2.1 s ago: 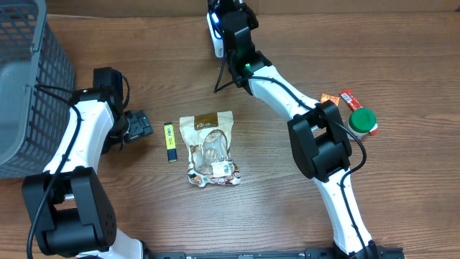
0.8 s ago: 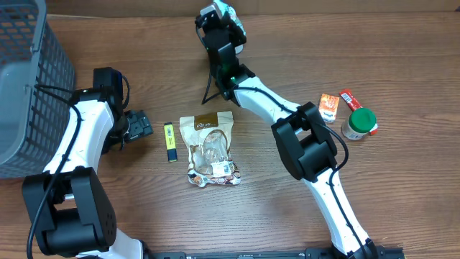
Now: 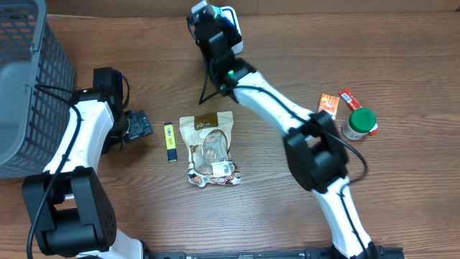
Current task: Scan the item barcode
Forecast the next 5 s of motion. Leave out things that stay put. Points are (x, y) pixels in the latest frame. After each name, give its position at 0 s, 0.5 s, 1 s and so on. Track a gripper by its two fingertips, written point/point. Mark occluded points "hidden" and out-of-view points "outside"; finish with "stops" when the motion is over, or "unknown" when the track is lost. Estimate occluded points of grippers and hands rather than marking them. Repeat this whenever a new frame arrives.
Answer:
teal packet: (219, 16) (270, 90) (295, 122) (307, 133) stops
beige snack pouch: (209, 149) (209, 149) (209, 149) (209, 149) (209, 149) (209, 149) (209, 149) (209, 149) (209, 148) (223, 146) (240, 145)
robot's right gripper: (221, 19)/(222, 18) (270, 81)/(272, 80) (303, 120)/(308, 119) (294, 120)/(315, 120) (296, 128)/(315, 128) (299, 128)/(315, 127) (296, 128)/(314, 127) (247, 108)/(264, 105) (204, 136)/(221, 123) (231, 131)/(249, 124) (251, 127)/(267, 126)

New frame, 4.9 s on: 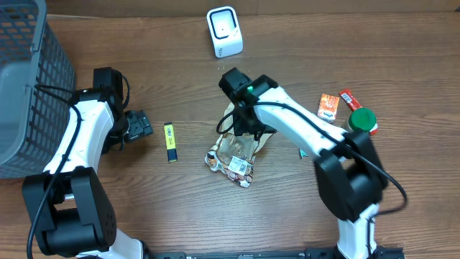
beige snack pouch: (240, 145) (240, 145) (237, 143) (238, 144) (238, 145) (239, 145) (239, 147) (241, 148) (234, 146) (241, 131) (241, 126)
robot's right gripper: (244, 130)/(265, 128) (262, 147)/(265, 147) (238, 173)/(246, 172) (223, 158)/(233, 157) (242, 141)/(267, 133) (244, 141)/(267, 132) (247, 150)/(265, 142) (250, 150)/(260, 145) (253, 140)/(255, 139) (265, 124)/(267, 124) (263, 121)/(265, 120)

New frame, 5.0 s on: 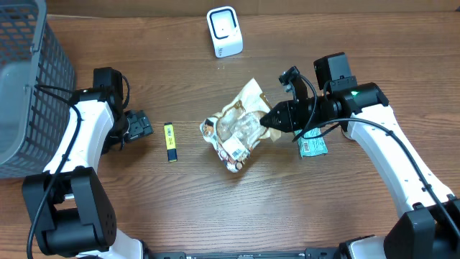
beige snack pouch: (241, 126) (239, 73) (230, 3) (228, 3) (226, 2) (224, 2) (223, 5) (222, 9) (222, 12) (233, 38) (263, 92)
robot's right gripper: (263, 121)/(265, 120) (269, 72)/(272, 70) outside outside outside (243, 3)/(246, 1) (250, 2)/(254, 0) (241, 14)/(244, 12) (219, 28)/(222, 26) (234, 32)/(237, 30) (281, 95)/(285, 94)

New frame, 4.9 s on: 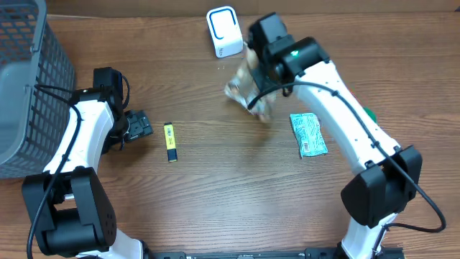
beige snack pouch: (253, 85) (302, 121) (290, 109) stops
robot's right gripper: (270, 80)/(273, 78) (303, 101)/(324, 96) (274, 92)/(292, 92) (202, 121)/(220, 117) (176, 148)/(190, 143) (178, 146)/(192, 141) (174, 143)/(187, 139) (172, 152)/(183, 148) (175, 152)/(184, 149) (177, 156)/(185, 151) (180, 155)/(183, 153)

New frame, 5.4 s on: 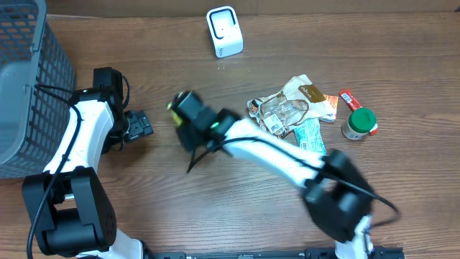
yellow highlighter: (179, 121) (211, 44) (217, 12) (219, 9) hidden (234, 39) (264, 54) (284, 81) (284, 98) stops
robot's right gripper: (188, 136)/(191, 134) (222, 54)/(227, 52) (220, 31)/(225, 29) (227, 33)/(231, 31) (228, 42)/(232, 41) (235, 50)/(239, 49) (273, 64)/(278, 63) (286, 103)/(312, 98) (281, 104)/(317, 98) stops

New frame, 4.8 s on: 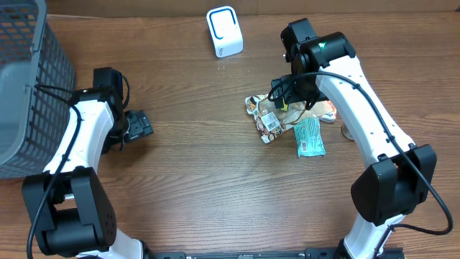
robot's left gripper: (113, 148)/(145, 134) (113, 148)/(145, 134) (113, 148)/(145, 134) (112, 148)/(145, 134) (85, 130)/(124, 111) (72, 139)/(114, 118) (63, 165)/(108, 145) (81, 156)/(122, 146) (86, 141)/(127, 140) (108, 148)/(143, 141) (116, 154)/(152, 149)

